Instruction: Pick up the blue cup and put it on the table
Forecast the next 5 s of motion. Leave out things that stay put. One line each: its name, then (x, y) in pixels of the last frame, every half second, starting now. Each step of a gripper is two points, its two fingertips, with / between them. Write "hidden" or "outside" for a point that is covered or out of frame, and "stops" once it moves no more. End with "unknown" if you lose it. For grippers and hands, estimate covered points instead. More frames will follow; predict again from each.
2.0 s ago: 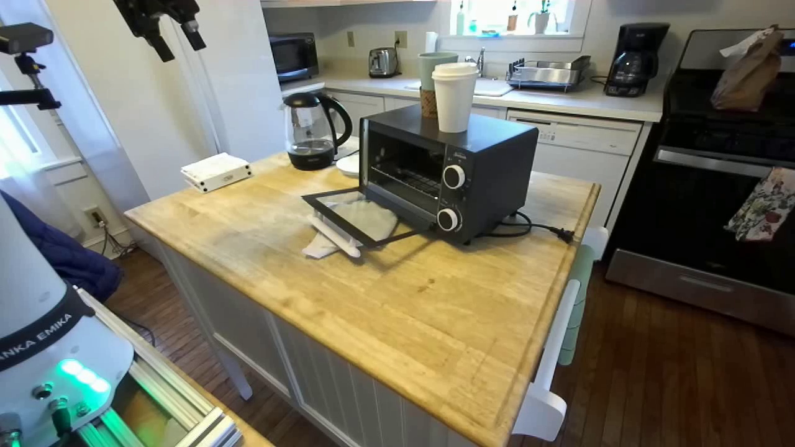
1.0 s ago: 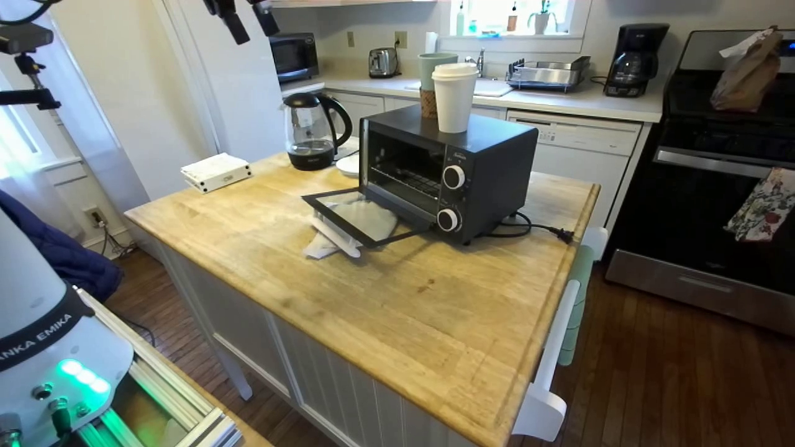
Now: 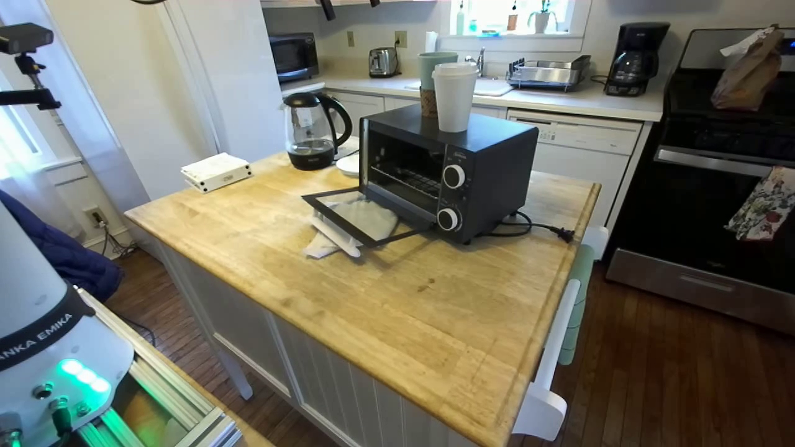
blue cup: (436, 82) (436, 82) (436, 82) (436, 82) (436, 82) (436, 82) (436, 82) (436, 82) (439, 78) (423, 57) (348, 23)
gripper: (375, 5)/(335, 19) (379, 1)/(339, 16) (414, 18)/(377, 33) (432, 30)/(398, 44) (428, 33)/(394, 46) (433, 40)/(399, 51) (426, 51)/(393, 59) (429, 58)/(409, 64) (422, 60)/(420, 61) (408, 44)/(407, 45) outside

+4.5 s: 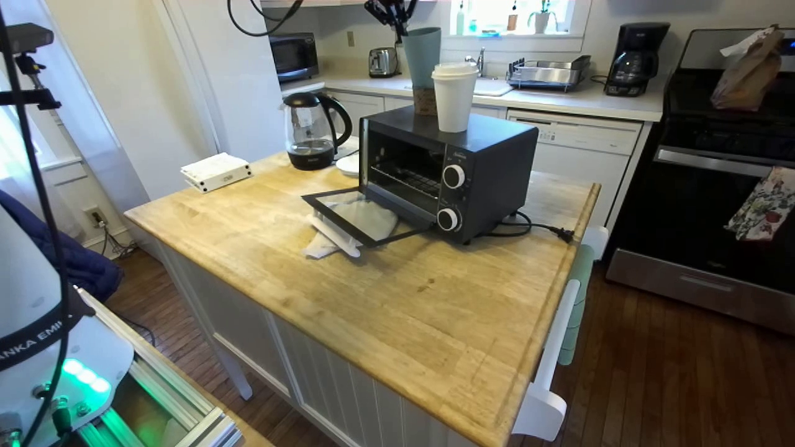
blue cup: (422, 56) (343, 20) (283, 16) (261, 52) (230, 119) (242, 150) (255, 163) (272, 149) (284, 143) (288, 151) (294, 155)
gripper: (405, 40)/(404, 41) outside outside (240, 19)/(238, 19) (204, 93)/(202, 93) (212, 118)/(210, 118) (239, 153)/(237, 153) (258, 126)/(257, 127) (262, 129)/(261, 129) (265, 141)/(264, 142) (276, 142)/(275, 142)

